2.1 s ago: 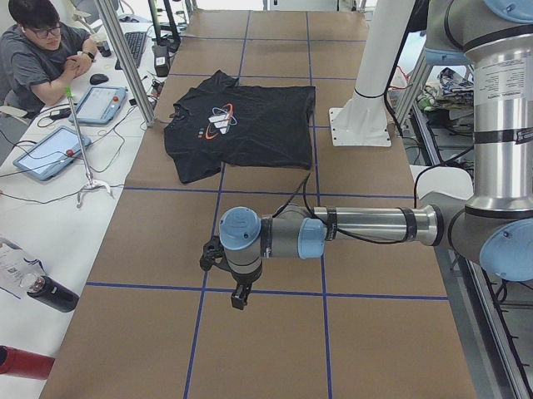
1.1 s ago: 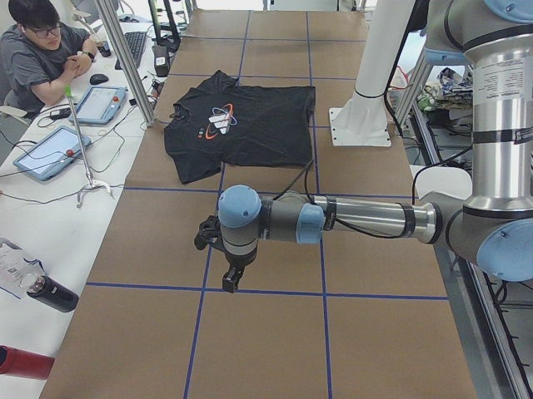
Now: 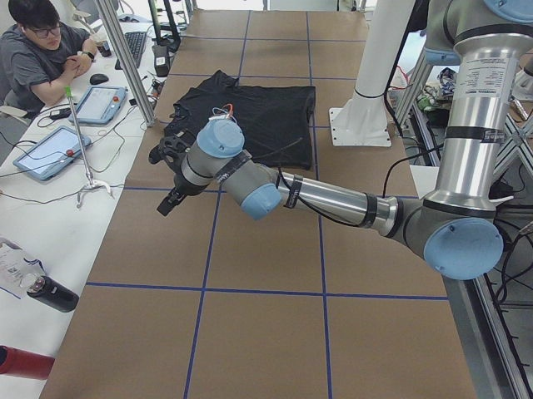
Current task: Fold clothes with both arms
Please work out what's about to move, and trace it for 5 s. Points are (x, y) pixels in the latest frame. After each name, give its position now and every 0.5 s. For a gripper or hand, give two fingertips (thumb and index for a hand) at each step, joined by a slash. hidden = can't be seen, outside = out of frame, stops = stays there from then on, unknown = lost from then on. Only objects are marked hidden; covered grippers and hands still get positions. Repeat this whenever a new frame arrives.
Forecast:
robot's left gripper: (165, 211)/(186, 190) (166, 195)/(189, 177) (173, 193)/(195, 176) stops
robot's right gripper: outside (235, 19)/(232, 11) (218, 52)/(218, 44) (217, 66)/(218, 58) (217, 71)/(218, 66) (218, 71)/(218, 69) (218, 70)/(218, 69) (218, 69)/(218, 69) (212, 68)/(212, 68) (209, 79)/(209, 79) (210, 91)/(210, 91)

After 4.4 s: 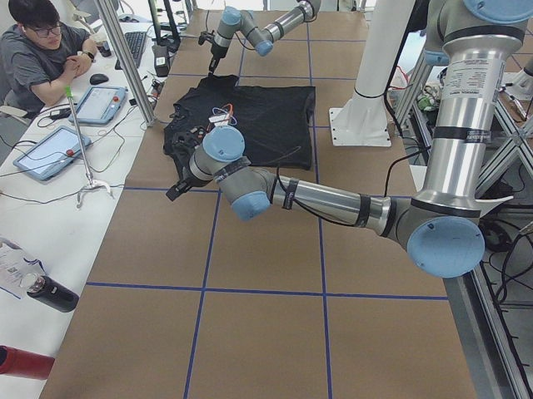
robot's left gripper: (174, 195)/(196, 178) (174, 195)/(196, 178) (174, 196)/(196, 179) (177, 195)/(198, 178) (172, 190)/(187, 172) (166, 189)/(177, 170) (172, 183)/(182, 166) (176, 183)/(183, 169) stops
robot's right gripper: (210, 75)/(210, 75) (210, 89)/(210, 89) (211, 93)/(211, 93) (209, 93)/(213, 84) (215, 64)/(218, 55) (224, 36)/(223, 28) (234, 18)/(232, 10) stops

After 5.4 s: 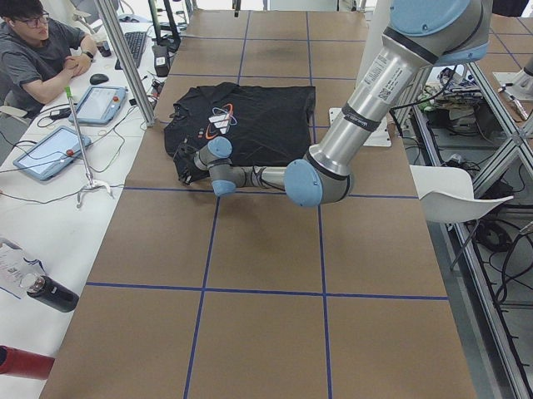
human hand on the left: (72, 59)/(79, 63) (64, 75)/(69, 79) (57, 91)/(60, 94) outside outside outside outside outside outside outside outside
human hand on the right: (68, 57)/(68, 66) (46, 69)/(46, 77) (23, 80)/(24, 88) (29, 87)/(28, 94) (35, 93)/(32, 100) outside outside outside outside outside outside
robot's left gripper: (180, 181)/(184, 173) (181, 173)/(181, 173) (182, 159)/(182, 159) (192, 139)/(192, 139) (195, 129)/(195, 129) (195, 132)/(195, 128) (200, 129)/(203, 115) (221, 122)/(228, 107) (251, 127)/(258, 110) (275, 150)/(281, 132) (298, 165)/(301, 148)
robot's right gripper: (236, 16)/(233, 9) (236, 16)/(234, 9) (236, 16)/(233, 9) (236, 16)/(233, 9) (236, 16)/(233, 9) (235, 16)/(233, 9) (234, 16)/(232, 9) (239, 24)/(239, 18) (264, 37)/(266, 31) (285, 52)/(286, 44) (291, 59)/(292, 51)

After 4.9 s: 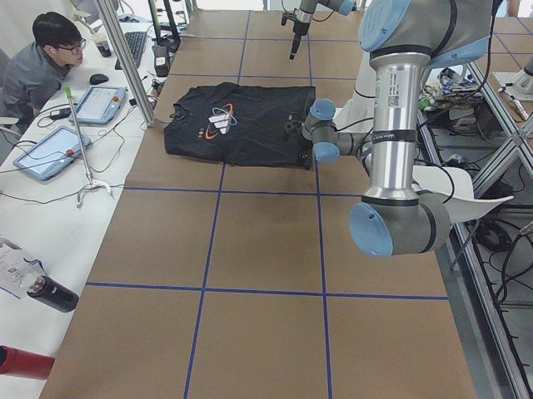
robot's left gripper: (296, 164)/(300, 147) (301, 169)/(303, 155) (301, 170)/(303, 156) (303, 168)/(304, 157) (306, 167)/(307, 156) (307, 166)/(309, 157) (308, 163)/(309, 157) (308, 158)/(308, 158) (308, 156)/(308, 156) stops
robot's right gripper: (291, 59)/(292, 51) (291, 59)/(292, 52) (290, 59)/(292, 52) (290, 59)/(292, 52) (290, 59)/(291, 52) (289, 59)/(291, 52) (289, 59)/(291, 52) (290, 60)/(291, 52) (290, 68)/(291, 61) (297, 76)/(299, 69) (306, 82)/(307, 76)

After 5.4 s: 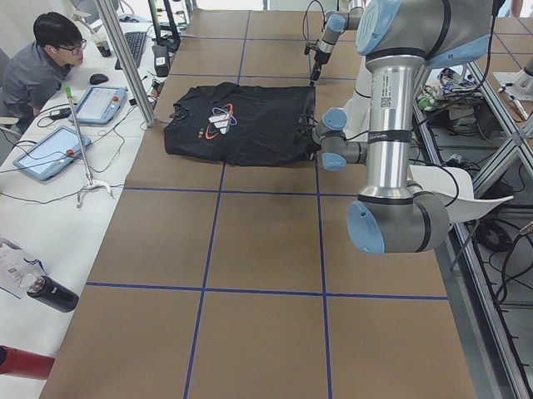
black printed T-shirt: (241, 125) (241, 125) (241, 125) (241, 125) (241, 124) (241, 124) (247, 122) (253, 119) (260, 120) (263, 124) (255, 126)
robot's left gripper: (305, 154)/(305, 154) (306, 154)/(306, 154) (306, 154)/(306, 154) (306, 154)/(306, 154) (306, 154)/(306, 154) (306, 152)/(306, 152) (310, 138)/(310, 138) (310, 114)/(310, 114) (330, 105)/(330, 105) (317, 110)/(317, 110) (270, 118)/(270, 117)
robot's right gripper: (310, 85)/(311, 80) (313, 88)/(313, 83) (312, 91)/(312, 87) (311, 89)/(312, 86) (311, 88)/(311, 87) (310, 86)/(310, 86) (302, 74)/(302, 74) (309, 55)/(309, 55) (335, 51)/(335, 51) (318, 54)/(318, 54) (282, 60)/(282, 60)

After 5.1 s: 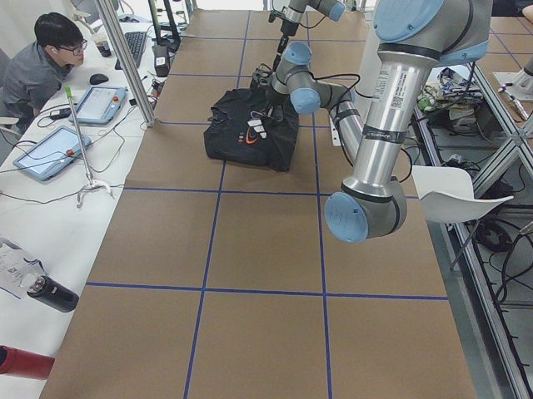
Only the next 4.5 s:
black printed T-shirt: (254, 126) (252, 126) (249, 126) (247, 126) (245, 126) stops
robot's left gripper: (264, 119)/(264, 119) (245, 122)/(245, 122) (224, 132)/(224, 132) (211, 142)/(211, 142) (205, 143)/(205, 143) (202, 152)/(202, 151) (201, 154)/(201, 153) (202, 153)/(207, 144) (221, 155)/(232, 140) (248, 167)/(257, 149)
robot's right gripper: (277, 60)/(277, 60) (260, 56)/(260, 56) (243, 58)/(243, 58) (236, 64)/(236, 63) (233, 63)/(233, 63) (231, 66)/(231, 66) (230, 69)/(230, 69) (227, 70)/(230, 65) (228, 63)/(233, 55) (231, 60)/(235, 52)

